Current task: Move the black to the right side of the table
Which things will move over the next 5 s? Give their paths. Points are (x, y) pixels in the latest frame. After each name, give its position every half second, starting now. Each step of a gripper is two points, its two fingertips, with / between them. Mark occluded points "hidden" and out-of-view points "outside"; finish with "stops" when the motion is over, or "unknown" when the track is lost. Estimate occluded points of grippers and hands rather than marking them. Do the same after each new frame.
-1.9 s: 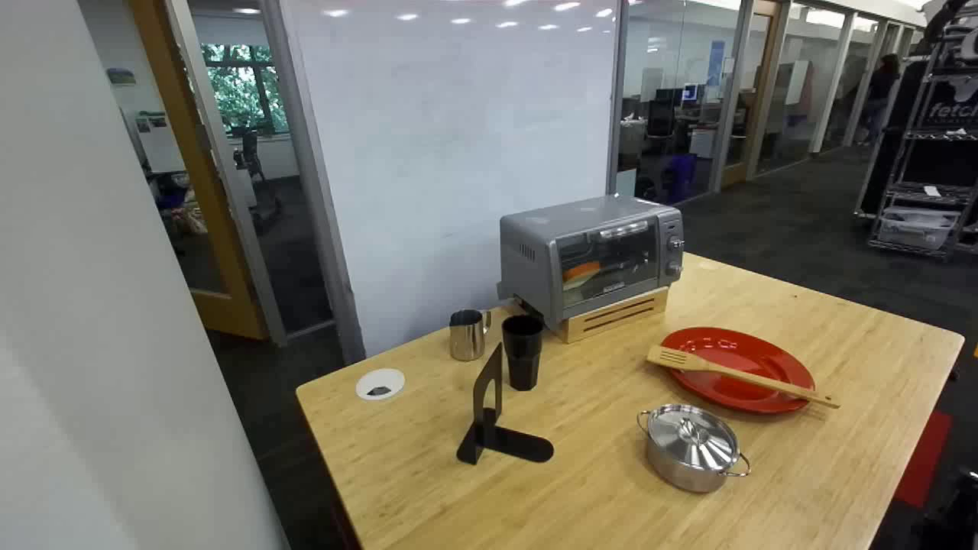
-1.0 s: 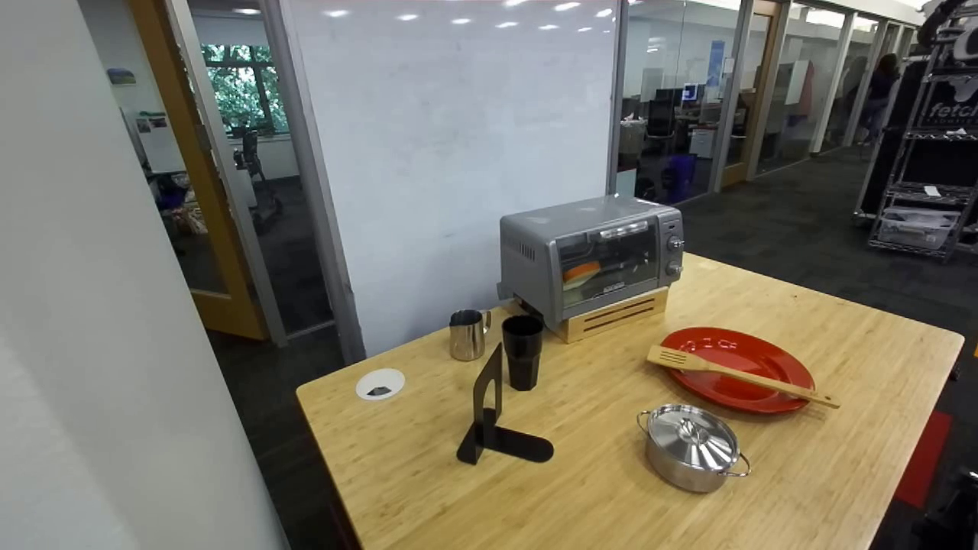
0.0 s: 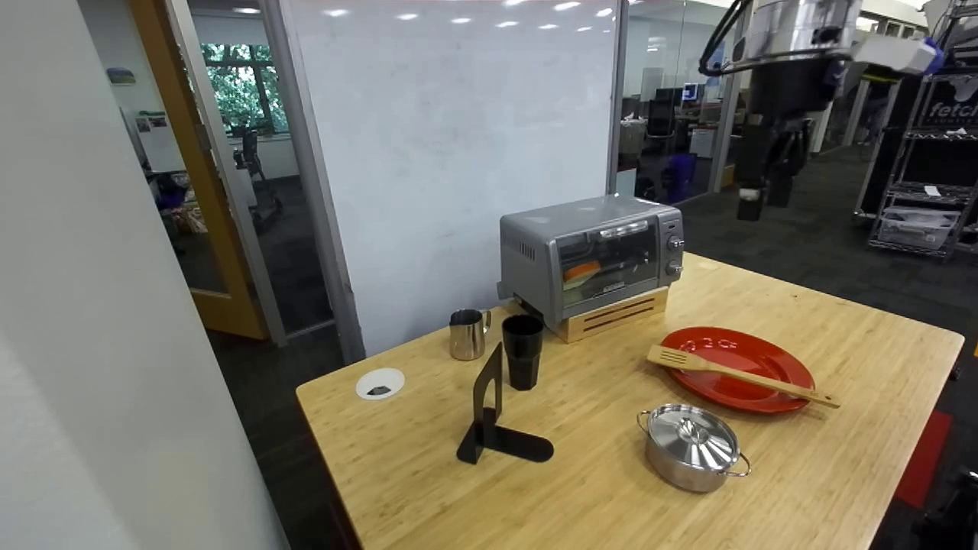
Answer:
gripper: (773, 205)/(749, 218) (692, 212)/(658, 227) (657, 229)/(623, 246) (655, 231)/(621, 247) (622, 245)/(590, 262) (592, 265)/(561, 283) (573, 281)/(543, 301) (556, 289)/(526, 308) (549, 302)/(518, 322) (550, 306)/(521, 326) (542, 315)/(528, 324)

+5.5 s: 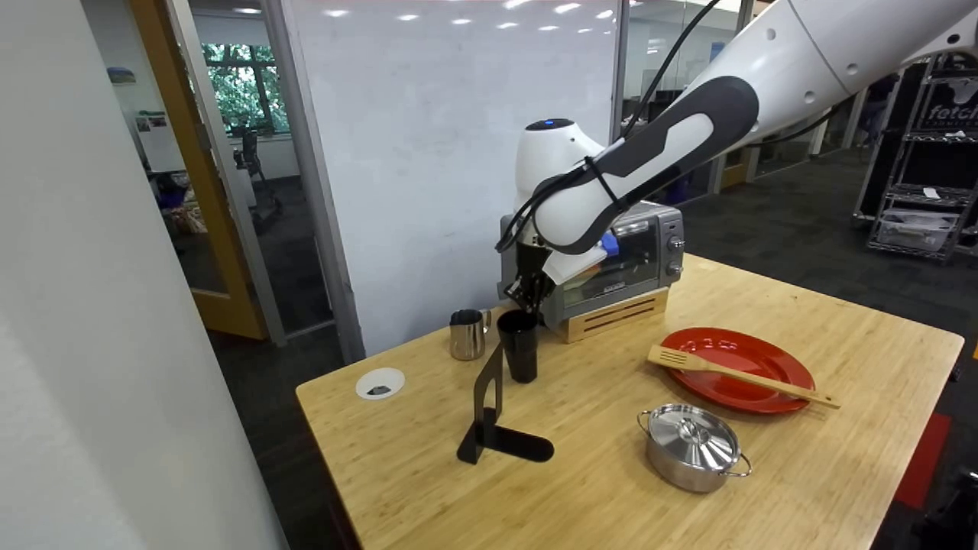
black plastic cup: (520, 344) (520, 327) (546, 307) (593, 284) (634, 267) (654, 262) (655, 261) (673, 245) (711, 219) (737, 214) (752, 219)
gripper: (531, 315)/(530, 316) (526, 298)/(524, 300) (554, 270)/(552, 271) (600, 249)/(599, 250) (645, 235)/(644, 236) (671, 231)/(669, 231) (670, 232)/(668, 233) (687, 218)/(684, 218) (740, 194)/(737, 194) (769, 194)/(767, 194) (779, 202)/(777, 202)

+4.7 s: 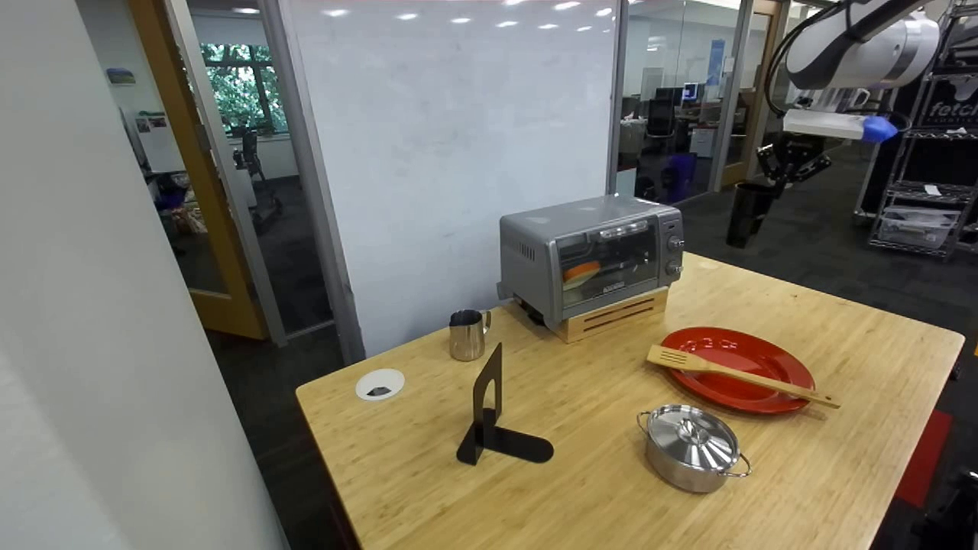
black plastic cup: (749, 212) (755, 225) (756, 239) (761, 254) (769, 272) (779, 284) (781, 281) (773, 286) (769, 292) (777, 296) (781, 301)
gripper: (775, 196)/(772, 195) (781, 209)/(779, 209) (781, 223)/(779, 222) (788, 239)/(785, 238) (796, 258)/(793, 257) (807, 268)/(804, 267) (807, 265)/(805, 265) (799, 269)/(796, 268) (795, 276)/(792, 275) (804, 281)/(801, 280) (807, 285)/(804, 284)

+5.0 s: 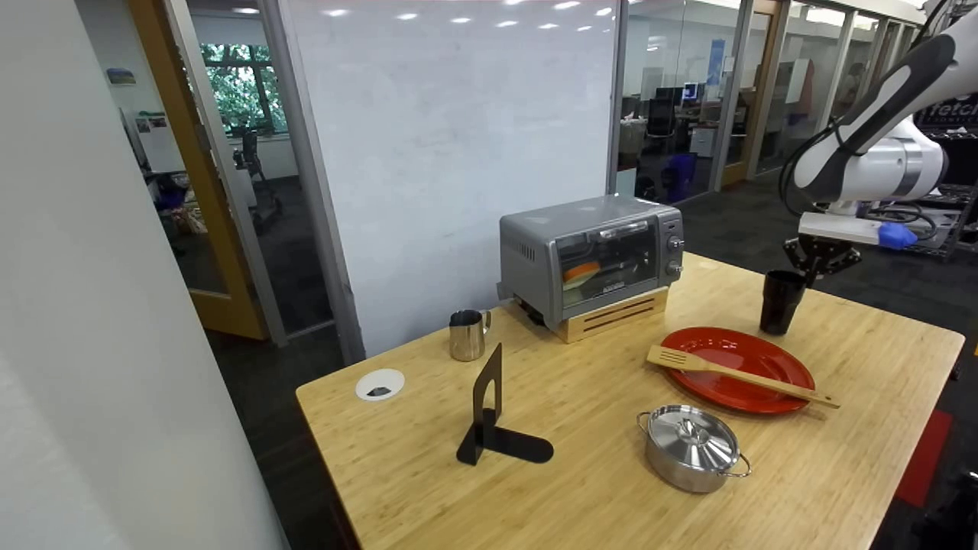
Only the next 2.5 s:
gripper: (807, 285)/(804, 284) (807, 286)/(805, 286) (816, 287)/(795, 284) (827, 270)/(782, 263) (862, 203)/(808, 199) (863, 146)/(812, 147)

